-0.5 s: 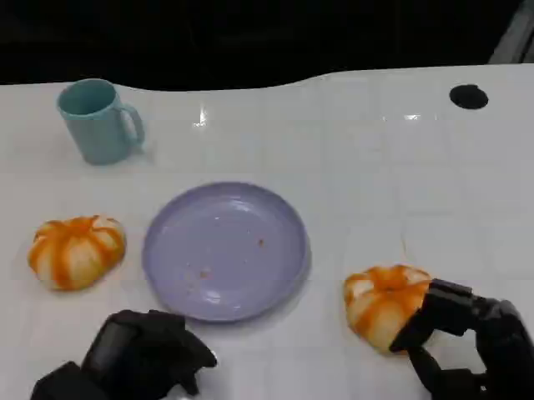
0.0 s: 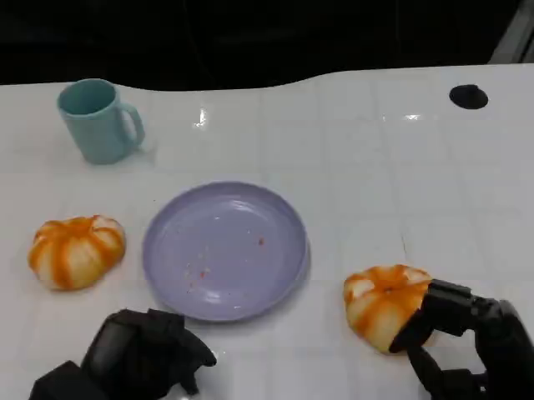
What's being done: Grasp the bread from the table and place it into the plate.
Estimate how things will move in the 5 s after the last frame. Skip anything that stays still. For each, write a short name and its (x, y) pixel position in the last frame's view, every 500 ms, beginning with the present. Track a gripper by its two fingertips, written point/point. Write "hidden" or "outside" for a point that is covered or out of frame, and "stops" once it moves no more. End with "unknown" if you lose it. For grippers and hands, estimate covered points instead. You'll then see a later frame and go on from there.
orange-striped bread roll: (390, 309) (390, 309) (390, 309) (390, 309) (390, 309) (390, 309) (390, 308) (379, 300) (342, 273) (303, 248) (260, 236)
right gripper: (411, 348)/(391, 350) (402, 343)/(380, 335) (393, 337)/(369, 320) (390, 339)/(360, 301) (406, 370)/(359, 270) (403, 362)/(350, 272) (403, 360)/(357, 285) (380, 337)/(352, 288) (342, 312)/(320, 260) (302, 288)/(284, 234) (262, 272)/(240, 217)

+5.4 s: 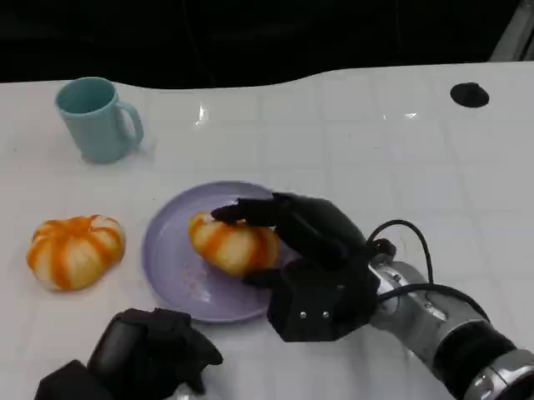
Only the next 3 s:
orange-striped bread roll: (234, 243) (223, 273) stops
right gripper: (244, 278)/(212, 213) (244, 292)/(212, 206) (290, 298)/(263, 217) (338, 307)/(315, 279) (379, 332)/(360, 322) (401, 347)/(385, 347) (398, 345)/(383, 345)

